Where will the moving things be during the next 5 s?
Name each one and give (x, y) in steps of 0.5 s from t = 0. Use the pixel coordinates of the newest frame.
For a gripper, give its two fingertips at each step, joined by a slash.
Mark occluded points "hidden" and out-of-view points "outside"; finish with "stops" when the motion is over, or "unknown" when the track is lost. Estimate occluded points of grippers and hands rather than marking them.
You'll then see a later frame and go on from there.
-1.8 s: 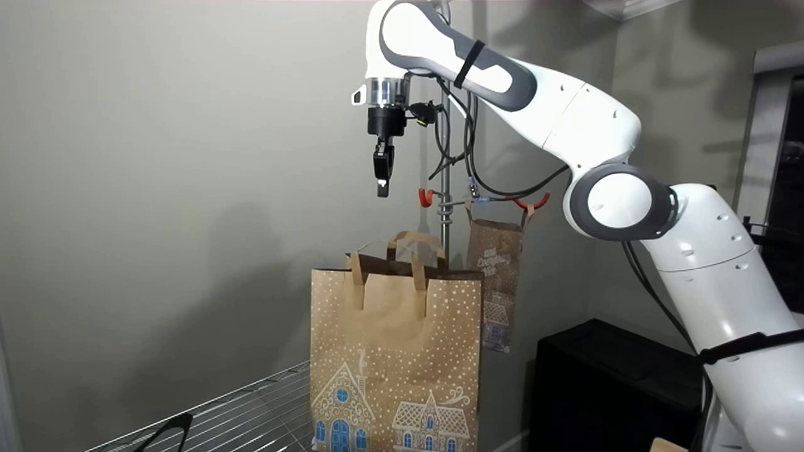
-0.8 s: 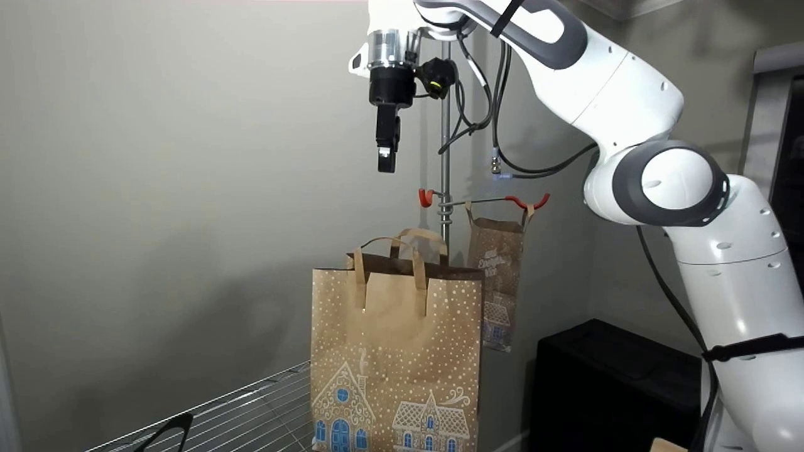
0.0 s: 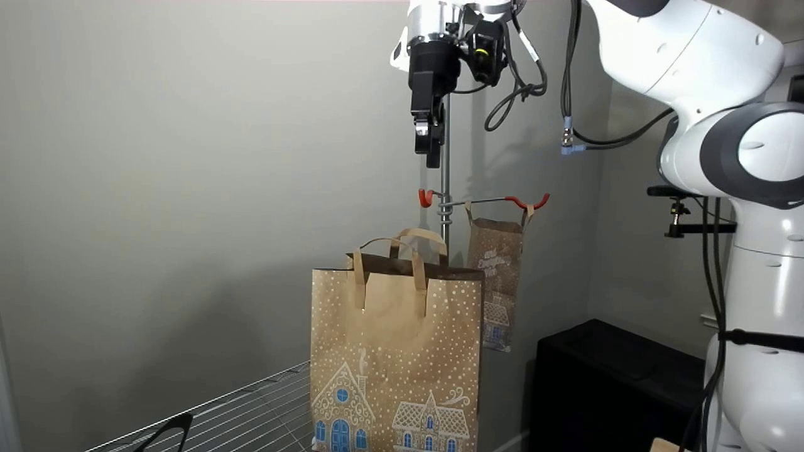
gripper: (434, 168)/(423, 155) (465, 186)/(454, 172) (500, 215)/(493, 207) (543, 260)/(545, 264) (565, 305)/(570, 319) (562, 291)/(566, 305) (514, 249)/(513, 260) (469, 242)/(462, 252) (445, 237)/(436, 245) (424, 244)/(411, 241) (412, 240)/(399, 232)

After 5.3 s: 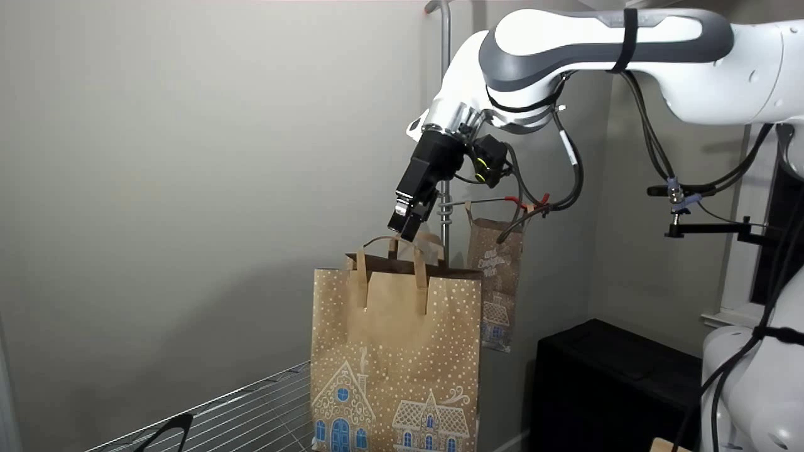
gripper: (407, 240)/(395, 232) (407, 243)/(396, 245) (411, 238)/(403, 255) (414, 231)/(401, 257) (422, 234)/(402, 258) (430, 236)/(406, 259) (428, 233)/(405, 257) (435, 224)/(414, 251) (440, 239)/(419, 266) (428, 253)/(415, 264) (421, 260)/(419, 261)

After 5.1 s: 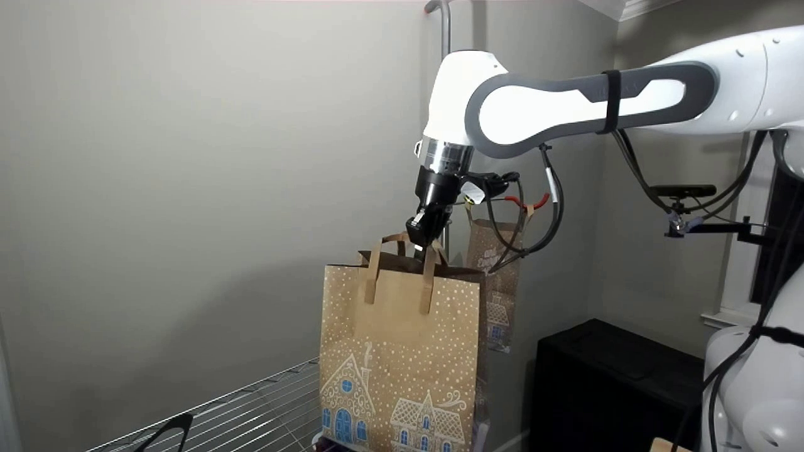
brown paper bag with house print: (404, 357) (427, 329) (461, 294) (464, 255) (439, 261) (427, 264) (428, 265) (436, 266) (436, 276) (429, 272) (428, 274)
gripper: (420, 260)/(420, 260) (436, 232)/(436, 232) (469, 185)/(468, 185) (469, 166)/(469, 166) (441, 174)/(441, 174) (430, 181)/(430, 181) (434, 185)/(434, 185) (441, 188)/(441, 188) (439, 199)/(439, 199) stops

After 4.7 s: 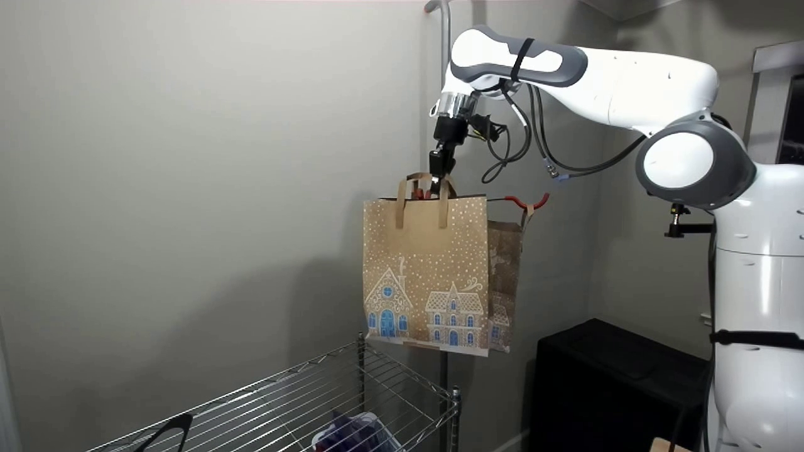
brown paper bag with house print: (426, 270) (430, 278) (440, 279) (442, 276) (442, 276) (439, 277) (435, 276) (434, 282) (425, 294) (424, 294) (431, 293)
gripper: (435, 194)/(435, 194) (440, 201)/(440, 201) (447, 204)/(447, 204) (447, 201)/(447, 201) (445, 197)/(444, 196) (439, 202)/(439, 202) (438, 202)/(438, 202) (435, 201)/(434, 200) (441, 201)/(430, 199) (458, 181)/(436, 177) (486, 148)/(462, 143)

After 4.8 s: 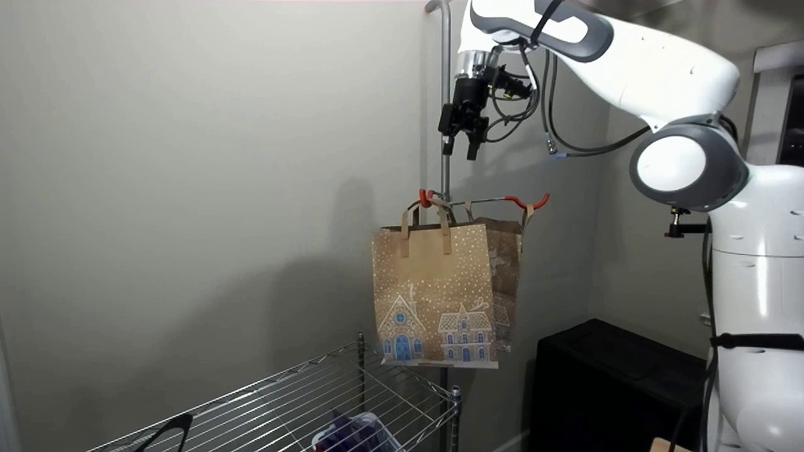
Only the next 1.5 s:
gripper: (471, 161)/(448, 156) (508, 141)/(482, 135) (516, 170)/(487, 167) (513, 217)/(483, 219)

